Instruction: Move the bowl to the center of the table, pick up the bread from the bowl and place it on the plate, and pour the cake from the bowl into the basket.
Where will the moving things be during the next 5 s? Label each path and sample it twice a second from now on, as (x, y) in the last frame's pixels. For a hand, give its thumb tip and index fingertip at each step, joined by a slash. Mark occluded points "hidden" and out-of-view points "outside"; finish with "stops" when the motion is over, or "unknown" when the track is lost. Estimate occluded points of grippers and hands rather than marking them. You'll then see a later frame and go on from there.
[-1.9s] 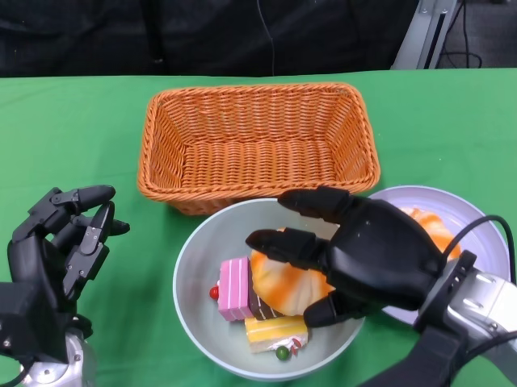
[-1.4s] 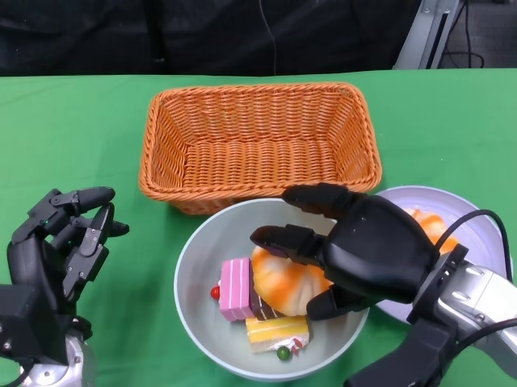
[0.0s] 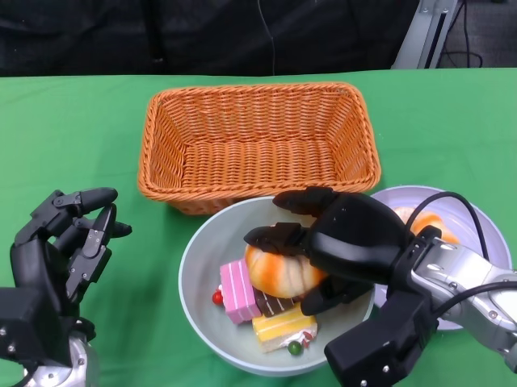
orange twisted ring bread: (289, 257) (286, 260) (282, 262) (276, 250) (273, 232) (288, 211) (332, 186) (399, 183) (443, 189) (453, 208) (447, 219)
left black robot hand: (113, 206)/(115, 193) (114, 206)/(115, 193) (114, 206)/(115, 193) (114, 206)/(116, 193) (112, 206)/(115, 193) (108, 207)/(111, 194) (101, 208)/(104, 195) (98, 209)/(100, 196) (95, 210)/(95, 197) stops
right black robot hand: (304, 308)/(246, 237) (301, 304)/(245, 251) (298, 302)/(244, 262) (290, 293)/(241, 256) (284, 279)/(241, 237) (297, 265)/(261, 214) (334, 247)/(309, 188) (390, 238)/(374, 176) (429, 240)/(417, 179) (439, 253)/(424, 196) (435, 262)/(416, 207)

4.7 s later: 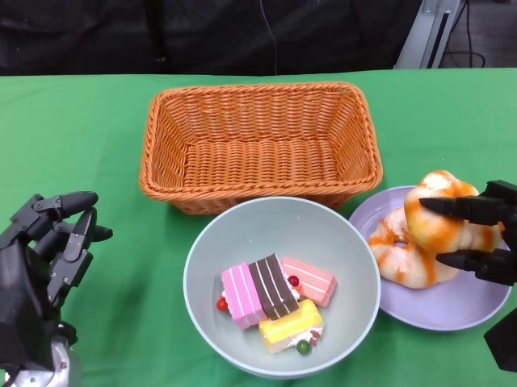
orange twisted ring bread: (452, 214) (444, 223) (437, 229) (430, 224) (422, 205) (419, 193) (414, 204) (414, 228) (415, 247) stops
paler twisted ring bread: (415, 248) (414, 247) (412, 245) (407, 239) (396, 226) stops
purple plate: (430, 258) (428, 258) (426, 256) (423, 253) (417, 244) stops
right black robot hand: (439, 257)/(422, 202) (433, 264)/(413, 211) (428, 269)/(405, 216) (422, 266)/(402, 210) (415, 263)/(402, 190) (411, 264)/(400, 187) (409, 270)/(390, 198) (411, 268)/(393, 198) (416, 259)/(398, 192) (417, 253)/(400, 188) (412, 246)/(396, 177)

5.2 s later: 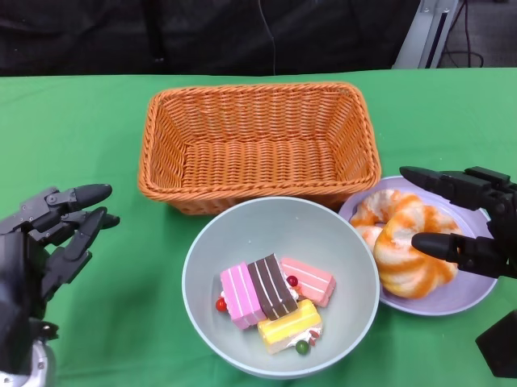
left black robot hand: (104, 210)/(108, 190) (142, 252)/(145, 197) (160, 283)/(170, 213) (161, 296)/(178, 231) (162, 310)/(186, 250) (165, 320)/(197, 266) (172, 326)/(211, 281) (170, 333)/(214, 298) (165, 340)/(208, 314) (166, 341)/(209, 320) (176, 344)/(221, 328)
right black robot hand: (414, 240)/(402, 171) (432, 218)/(433, 143) (435, 213)/(440, 134) (433, 213)/(439, 133) (430, 214)/(438, 133) (428, 215)/(436, 133) (426, 217)/(434, 136) (422, 220)/(431, 139) (414, 219)/(423, 138) (410, 217)/(421, 136) (405, 218)/(416, 137)

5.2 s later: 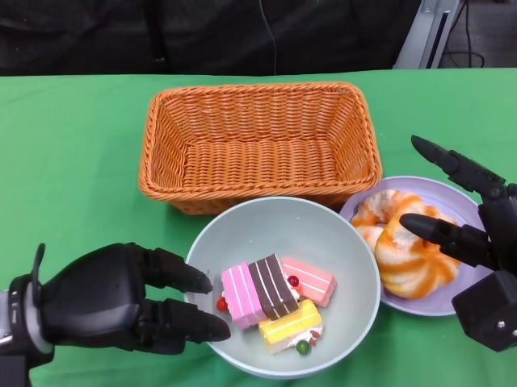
pale blue bowl: (280, 287) (280, 287) (278, 287) (277, 287) (278, 286) (283, 286) (287, 284) (292, 277) (291, 267) (293, 263) (293, 226)
bright pink cake slice: (242, 296) (242, 296) (239, 297) (238, 297) (238, 297) (243, 296) (246, 294) (247, 287) (246, 279) (247, 275) (250, 245)
chocolate cake slice: (274, 287) (274, 287) (270, 286) (270, 286) (270, 286) (273, 286) (276, 284) (279, 278) (278, 268) (281, 263) (284, 230)
yellow cake slice: (292, 327) (292, 327) (290, 325) (289, 325) (289, 326) (293, 325) (295, 323) (295, 318) (296, 309) (300, 307) (309, 271)
salmon pink cake slice: (308, 281) (308, 281) (304, 279) (303, 279) (303, 280) (305, 279) (307, 277) (309, 273) (309, 263) (315, 259) (321, 223)
left black robot hand: (182, 347)/(227, 332) (195, 343)/(239, 331) (189, 358)/(227, 345) (194, 357)/(230, 343) (202, 353)/(236, 338) (211, 350)/(242, 337) (214, 348)/(243, 334) (217, 336)/(243, 323) (216, 327)/(240, 313) (213, 324)/(235, 312) (217, 298)/(235, 281)
right black robot hand: (402, 219)/(414, 139) (397, 219)/(410, 139) (394, 219)/(408, 137) (393, 222)/(407, 139) (393, 225)/(406, 141) (393, 230)/(406, 144) (396, 228)/(409, 144) (402, 225)/(414, 144) (405, 224)/(418, 144) (408, 219)/(424, 141) (406, 219)/(420, 143)

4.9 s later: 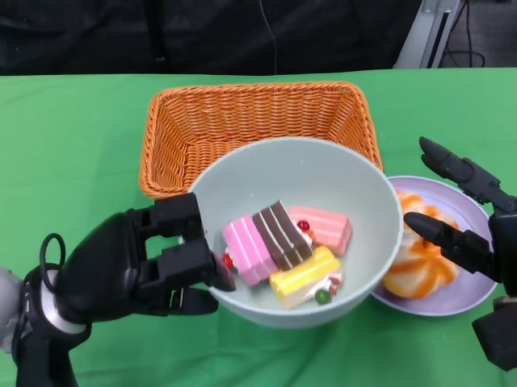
pale blue bowl: (292, 232) (297, 203) (304, 172) (306, 133) (297, 104) (305, 73) (293, 61) (293, 66) (282, 71) (271, 77) (264, 85)
bright pink cake slice: (249, 250) (255, 225) (263, 198) (269, 166) (266, 143) (275, 114) hidden (254, 89) hidden hidden hidden
chocolate cake slice: (283, 235) (288, 209) (295, 179) (298, 145) (291, 119) (304, 85) (286, 72) (271, 66) hidden hidden hidden
yellow cake slice: (307, 277) (315, 247) (324, 214) (330, 173) (327, 141) (341, 102) hidden hidden hidden hidden hidden
salmon pink cake slice: (320, 229) (324, 201) (329, 171) (330, 133) (324, 102) (338, 64) hidden hidden hidden hidden hidden
left black robot hand: (215, 303)/(233, 287) (225, 278)/(242, 258) (237, 251)/(254, 226) (250, 218)/(266, 189) (250, 192)/(261, 159) (262, 160)/(264, 122) (272, 146)/(261, 99) (277, 142)/(259, 88) (269, 134)/(251, 82) (261, 127)/(243, 79) (256, 129)/(236, 84)
right black robot hand: (406, 218)/(422, 141) (404, 224)/(415, 150) (399, 229)/(409, 160) (390, 237)/(396, 172) (390, 236)/(392, 170) (393, 226)/(395, 162) (387, 229)/(388, 164) (380, 234)/(381, 171) (374, 238)/(374, 175) (370, 242)/(368, 179) (366, 244)/(364, 181)

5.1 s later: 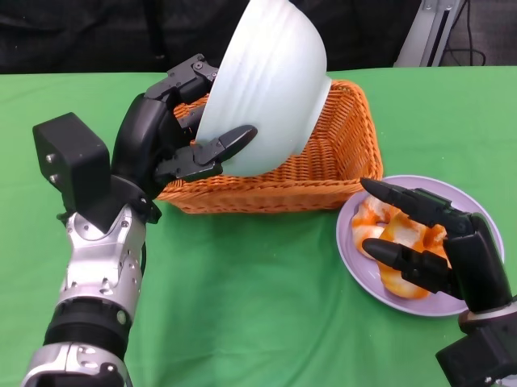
pale blue bowl: (263, 86) (263, 85) (269, 67) (276, 55) (279, 54) (271, 66) (267, 69) (266, 71) (268, 62) (268, 53) (265, 49)
left black robot hand: (254, 130)/(235, 85) (251, 128)/(231, 85) (258, 114)/(235, 69) (266, 98)/(241, 53) (263, 67)/(235, 42) (254, 69)/(227, 50) (242, 52)/(219, 52) (231, 46)/(212, 56) (233, 29)/(213, 44) (233, 15)/(213, 34) (229, 9)/(209, 30)
right black robot hand: (365, 244)/(363, 182) (363, 244)/(360, 181) (359, 247)/(355, 186) (359, 248)/(355, 187) (359, 250)/(354, 189) (359, 249)/(355, 189) (358, 253)/(351, 195) (357, 254)/(351, 196) (360, 251)/(353, 193) (362, 249)/(354, 191) (365, 251)/(356, 192)

